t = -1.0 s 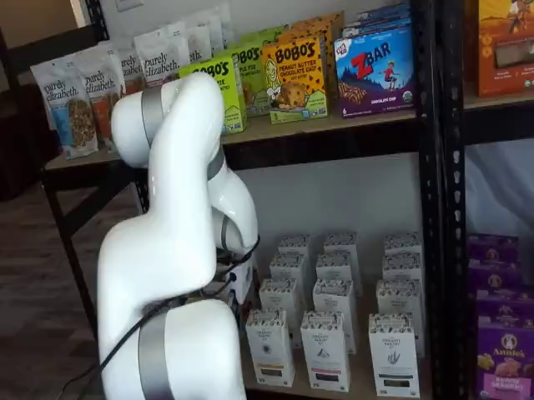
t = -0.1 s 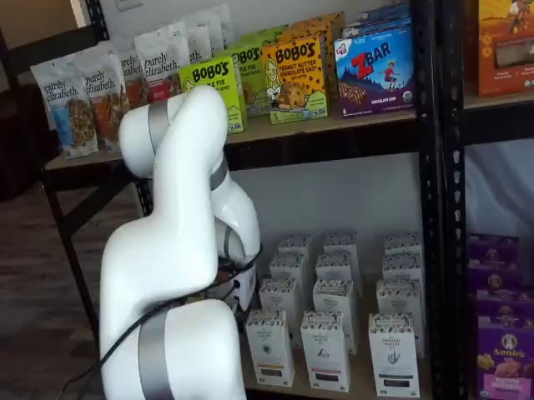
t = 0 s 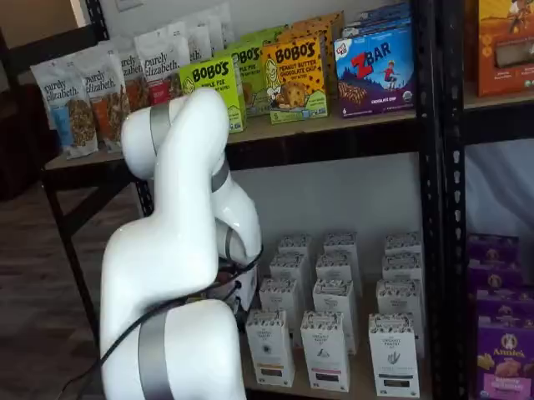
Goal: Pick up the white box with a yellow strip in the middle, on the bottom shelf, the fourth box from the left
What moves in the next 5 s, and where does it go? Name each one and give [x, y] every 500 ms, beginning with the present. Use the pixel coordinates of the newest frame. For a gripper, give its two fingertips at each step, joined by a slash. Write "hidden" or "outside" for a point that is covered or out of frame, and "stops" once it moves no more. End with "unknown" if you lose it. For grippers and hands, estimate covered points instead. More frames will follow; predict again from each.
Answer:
gripper: [242, 324]/[250, 299] [248, 323]/[256, 298] [253, 324]/[261, 299] [259, 328]/[266, 304] [261, 332]/[268, 308] [262, 333]/[269, 310] [263, 331]/[269, 312] [264, 332]/[270, 314] [264, 333]/[269, 317] [265, 329]/[269, 317] [266, 328]/[269, 315]

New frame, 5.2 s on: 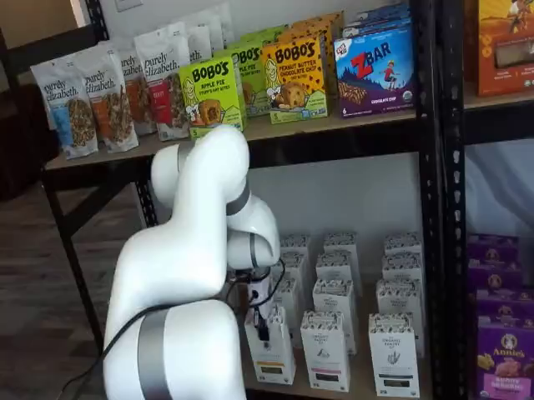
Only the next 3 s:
white box with yellow strip: [270, 345] [266, 350] [263, 353] [260, 352] [255, 340] [249, 324] [240, 312]
gripper: [265, 328]/[268, 316] [261, 334]/[265, 320] [257, 338]/[261, 324] [253, 336]/[257, 321] [249, 322]/[253, 307] [240, 305]/[246, 291] [231, 292]/[238, 278]

